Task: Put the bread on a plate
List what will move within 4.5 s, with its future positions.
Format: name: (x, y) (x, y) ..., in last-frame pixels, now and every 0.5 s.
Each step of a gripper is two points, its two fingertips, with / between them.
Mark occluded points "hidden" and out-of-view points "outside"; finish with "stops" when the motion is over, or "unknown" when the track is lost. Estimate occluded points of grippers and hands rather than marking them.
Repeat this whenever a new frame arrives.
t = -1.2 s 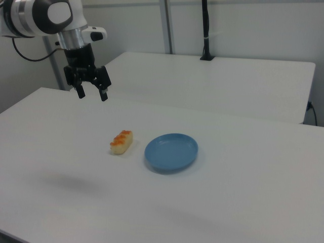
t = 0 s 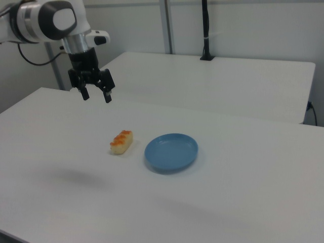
golden bread roll: (121, 142) (121, 142) (121, 142) (121, 142) (124, 140) (131, 136) (146, 140) (161, 144) (173, 147) (173, 147)
gripper: (110, 102)/(89, 100) (120, 115)/(101, 113) (131, 136)/(113, 133) (130, 142)/(112, 140) (127, 143)/(116, 142) (140, 136)/(127, 136) (175, 143)/(160, 144) (182, 142)/(167, 142) (184, 141)/(163, 141) (147, 112)/(126, 110)

